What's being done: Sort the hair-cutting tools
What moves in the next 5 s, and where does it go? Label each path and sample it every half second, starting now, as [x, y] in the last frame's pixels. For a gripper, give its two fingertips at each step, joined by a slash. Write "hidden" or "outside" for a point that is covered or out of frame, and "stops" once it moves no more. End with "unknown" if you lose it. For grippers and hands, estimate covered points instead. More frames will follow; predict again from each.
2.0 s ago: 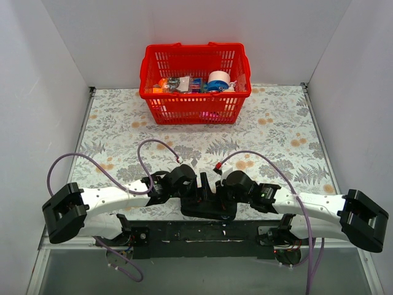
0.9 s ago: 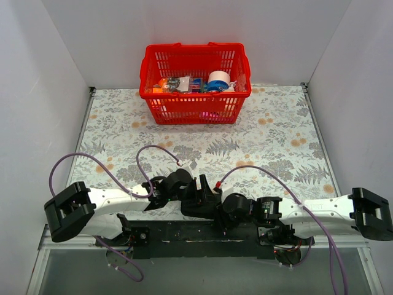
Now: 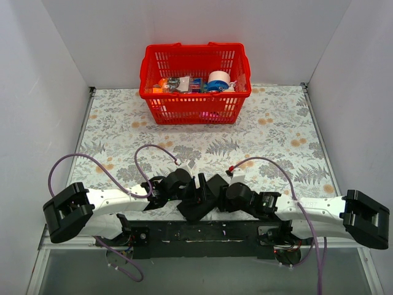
black zippered case: [203, 198] [200, 197] [200, 197] [200, 197] [200, 197] [200, 197] [200, 197] [200, 197] [200, 197] [201, 195] [204, 186]
robot's left gripper: [201, 201]/[216, 199] [201, 201]/[215, 198] [205, 200]/[219, 197] [204, 200]/[219, 197] [199, 202]/[213, 198] [199, 202]/[213, 198] [190, 202]/[205, 198] [174, 207]/[190, 202] [185, 203]/[199, 198] [192, 201]/[205, 196] [196, 201]/[202, 199]
robot's right gripper: [216, 202]/[224, 201] [213, 180]/[221, 179] [222, 188]/[230, 186] [219, 200]/[219, 200] [211, 197]/[211, 197] [207, 196]/[207, 196] [205, 197]/[205, 197] [205, 197]/[205, 197] [211, 199]/[211, 199] [212, 200]/[212, 200] [215, 202]/[215, 202]

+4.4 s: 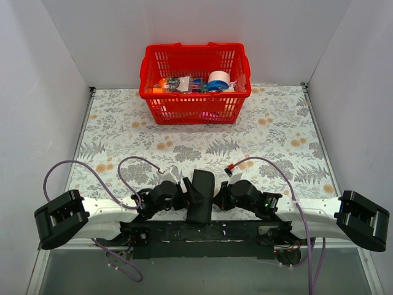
black zippered case: [201, 197] [203, 188] [206, 179] [206, 157] [201, 129] [195, 112] [191, 109] [190, 112] stops
robot's left gripper: [191, 201]/[204, 197] [196, 201]/[202, 199] [199, 192]/[205, 191] [201, 157]/[208, 156] [194, 134]/[201, 132] [192, 113]/[199, 112] [186, 114]/[193, 112] [186, 118]/[193, 116] stops
robot's right gripper: [212, 200]/[212, 200] [214, 200]/[214, 200] [217, 199]/[219, 199] [219, 180]/[223, 177] [209, 160]/[224, 148] [205, 150]/[207, 149] [196, 153]/[200, 148] [193, 153]/[196, 148] [192, 152]/[194, 149] [195, 150]/[197, 147] [195, 149]/[197, 146]

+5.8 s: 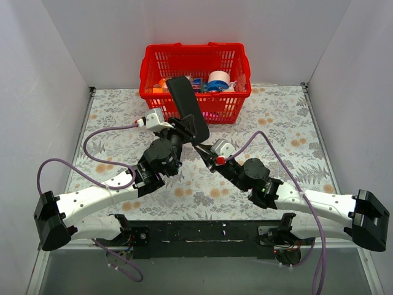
black zippered case: [188, 111] [188, 111] [189, 112] [192, 115] [194, 122] [192, 130] [187, 134] [180, 151] [179, 172] [183, 189] [188, 189]
robot's left gripper: [184, 116]/[191, 114] [184, 116]/[191, 114] [184, 117]/[191, 114] [186, 120]/[193, 118] [189, 126]/[195, 124] [187, 135]/[192, 133] [185, 136]/[191, 135] [175, 156]/[180, 155] [181, 186]/[183, 186] [179, 193]/[180, 195] [184, 194]/[185, 195]
robot's right gripper: [195, 146]/[196, 144] [196, 144]/[196, 144] [197, 146]/[197, 146] [203, 153]/[203, 153] [211, 156]/[211, 156] [215, 163]/[215, 163] [212, 173]/[221, 163] [221, 182]/[233, 167] [212, 208]/[212, 187] [207, 208]/[204, 186] [197, 206]/[194, 186]

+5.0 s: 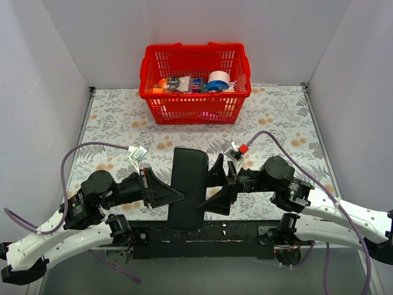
black zippered case: [188, 189] [191, 190] [194, 190] [197, 185] [194, 139] [187, 135] [186, 135] [185, 135] [187, 137] [192, 143] [198, 147]
robot's left gripper: [184, 194]/[185, 195] [187, 193]/[188, 195] [200, 178]/[206, 184] [205, 174]/[207, 176] [194, 125]/[199, 123] [186, 122]/[191, 120] [183, 122]/[188, 119] [184, 123]/[188, 120] [185, 125]/[190, 123] [191, 132]/[196, 132] [200, 138]/[205, 138]
robot's right gripper: [197, 206]/[194, 186] [197, 197]/[197, 197] [197, 197]/[197, 197] [203, 201]/[202, 187] [213, 173]/[228, 157] [210, 176]/[220, 161] [201, 175]/[210, 160] [204, 165]/[205, 164] [207, 167]/[207, 167] [213, 170]/[213, 170] [215, 174]/[215, 174]

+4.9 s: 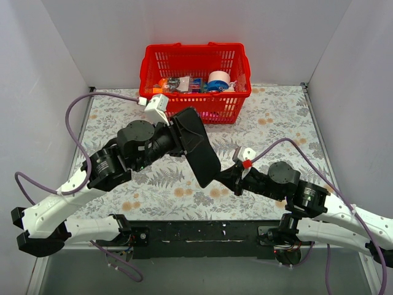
black zippered case: [196, 147] [201, 147] [198, 162] [190, 191] [193, 189] [200, 180] [200, 181] [197, 185] [198, 182] [197, 171] [195, 173]
robot's left gripper: [197, 137]/[202, 137] [202, 137]/[208, 137] [202, 151]/[206, 152] [199, 182]/[200, 186] [203, 188]/[202, 193] [206, 175]/[209, 175] [204, 173]/[205, 171] [200, 181]/[201, 178] [201, 176]/[202, 174] [204, 163]/[203, 163] [202, 164]/[200, 166]
robot's right gripper: [213, 174]/[213, 174] [219, 174]/[219, 174] [219, 204]/[222, 189] [234, 180]/[234, 180] [218, 176]/[218, 176] [232, 168]/[232, 168] [225, 175]/[225, 175] [223, 188]/[223, 188] [220, 192]/[220, 192] [223, 194]/[223, 194] [218, 200]/[218, 200]

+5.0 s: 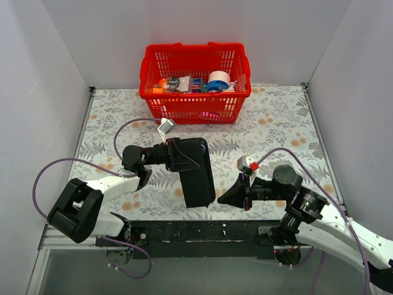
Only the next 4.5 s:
black zippered case: [195, 173] [196, 174] [195, 175] [194, 172] [195, 162] [195, 159] [195, 155] [200, 161] [201, 157] [196, 152]
robot's left gripper: [202, 164]/[200, 166] [203, 166]/[201, 167] [203, 166]/[201, 168] [203, 166]/[201, 168] [203, 155]/[201, 158] [203, 150]/[202, 153] [203, 146]/[202, 148] [208, 152]/[208, 153] [208, 145]/[209, 144] [198, 141]/[201, 138]
robot's right gripper: [217, 200]/[217, 200] [212, 200]/[212, 200] [206, 200]/[206, 200] [199, 195]/[199, 195] [206, 182]/[206, 182] [209, 173]/[209, 173] [208, 168]/[208, 168] [223, 171]/[227, 166] [228, 184]/[233, 180] [215, 186]/[220, 181]

